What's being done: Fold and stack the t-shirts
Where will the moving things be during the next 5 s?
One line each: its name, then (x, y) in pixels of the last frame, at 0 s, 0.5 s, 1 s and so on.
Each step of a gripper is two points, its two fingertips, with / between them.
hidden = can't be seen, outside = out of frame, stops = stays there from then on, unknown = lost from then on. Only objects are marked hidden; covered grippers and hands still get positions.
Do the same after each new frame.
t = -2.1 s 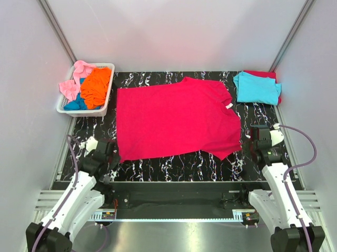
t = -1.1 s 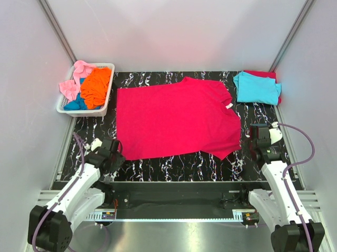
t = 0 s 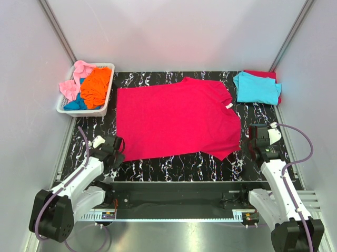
red t-shirt: (176, 120) (176, 120) (177, 119) (177, 118) (177, 117) (177, 115) (176, 113) stops
left gripper: (122, 162)/(124, 160) (120, 161)/(122, 159) (119, 158)/(121, 156) (118, 152)/(121, 150) (121, 143)/(123, 141) (123, 134)/(125, 132) (121, 129)/(123, 127) (121, 127)/(123, 125) (120, 126)/(124, 122) (120, 125)/(126, 119) (119, 126)/(128, 117)
right gripper: (241, 146)/(242, 148) (241, 146)/(242, 148) (241, 145)/(242, 147) (242, 139)/(243, 141) (237, 129)/(238, 131) (235, 120)/(236, 122) (232, 115)/(234, 117) (230, 108)/(231, 110) (229, 105)/(230, 108) (227, 103)/(230, 106) (227, 102)/(230, 107)

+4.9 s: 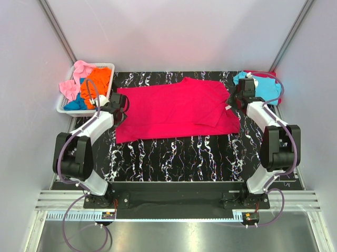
red t-shirt: (176, 111) (176, 111) (176, 111) (176, 111) (174, 113) (176, 115) (179, 121) stops
left gripper: (119, 125)/(127, 116) (121, 136)/(133, 126) (124, 142)/(137, 133) (124, 142)/(137, 133) (123, 145)/(134, 137) (117, 148)/(125, 141) (116, 150)/(125, 142) (121, 144)/(134, 134) (133, 137)/(146, 130) (138, 134)/(150, 128) (138, 134)/(150, 129)
right gripper: (226, 101)/(229, 105) (227, 111)/(235, 118) (222, 126)/(232, 133) (222, 128)/(232, 133) (224, 126)/(231, 131) (227, 129)/(233, 135) (231, 143)/(237, 149) (229, 134)/(239, 143) (222, 137)/(233, 145) (218, 139)/(229, 145) (217, 136)/(225, 140)

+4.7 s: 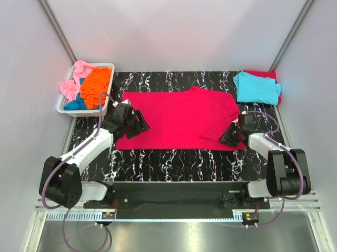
right gripper: (218, 140)/(229, 145) (217, 133)/(223, 136) (212, 127)/(215, 129) (201, 120)/(204, 122) (195, 116)/(202, 120) (198, 109)/(207, 114) (206, 111)/(214, 115) (214, 113)/(222, 116) (218, 112)/(225, 115) stops

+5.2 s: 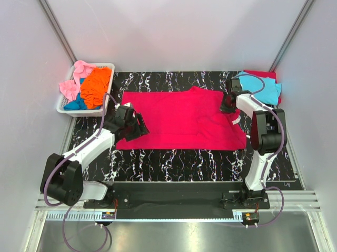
red t-shirt: (180, 121) (180, 121) (180, 121) (180, 121) (180, 121) (180, 122) (181, 125) (180, 129) stops
left gripper: (137, 138)/(150, 133) (137, 138)/(149, 133) (137, 138)/(149, 133) (135, 140)/(146, 135) (131, 145)/(143, 139) (129, 149)/(141, 143) (127, 151)/(139, 145) (124, 158)/(135, 151) (121, 149)/(133, 141) (122, 121)/(133, 114) (122, 105)/(132, 97)
right gripper: (220, 110)/(225, 113) (222, 108)/(226, 111) (221, 106)/(229, 110) (220, 115)/(232, 120) (218, 129)/(230, 134) (217, 136)/(230, 142) (220, 139)/(233, 146) (223, 146)/(236, 154) (224, 130)/(236, 139) (217, 109)/(227, 115) (212, 104)/(220, 109)

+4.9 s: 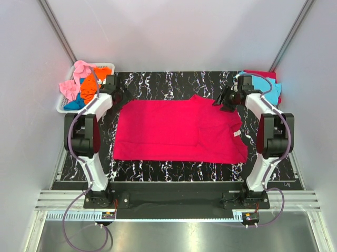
left gripper: (122, 106)/(133, 98) (121, 101)/(128, 95) (122, 101)/(127, 96) (123, 100)/(126, 98) (125, 99)/(127, 97) (126, 99)/(128, 97) (129, 99)/(131, 98) (132, 100)/(134, 98) (130, 99)/(132, 98) (127, 101)/(129, 99) (124, 108)/(126, 106)
right gripper: (212, 105)/(221, 110) (214, 97)/(219, 102) (216, 97)/(221, 102) (217, 97)/(221, 102) (218, 97)/(221, 102) (218, 97)/(221, 102) (222, 98)/(225, 102) (227, 100)/(231, 102) (229, 101)/(232, 103) (232, 100)/(235, 102) (232, 100)/(236, 103)

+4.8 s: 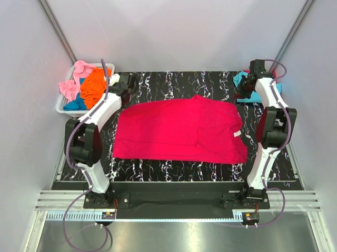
red t-shirt: (180, 131) (182, 133) (184, 135) (184, 135) (184, 135) (184, 135) (183, 137) (181, 142) stops
left gripper: (125, 105)/(127, 103) (122, 113)/(124, 112) (122, 126)/(125, 124) (123, 129)/(125, 127) (123, 129)/(125, 127) (123, 130)/(125, 128) (121, 132)/(123, 131) (118, 137)/(120, 135) (118, 141)/(120, 139) stops
right gripper: (234, 96)/(237, 98) (229, 109)/(234, 112) (227, 103)/(232, 107) (227, 100)/(232, 103) (227, 101)/(231, 104) (229, 102)/(231, 104) (231, 112)/(234, 113) (231, 130)/(234, 133) (230, 127)/(234, 132) (225, 126)/(230, 129) (223, 127)/(228, 129)

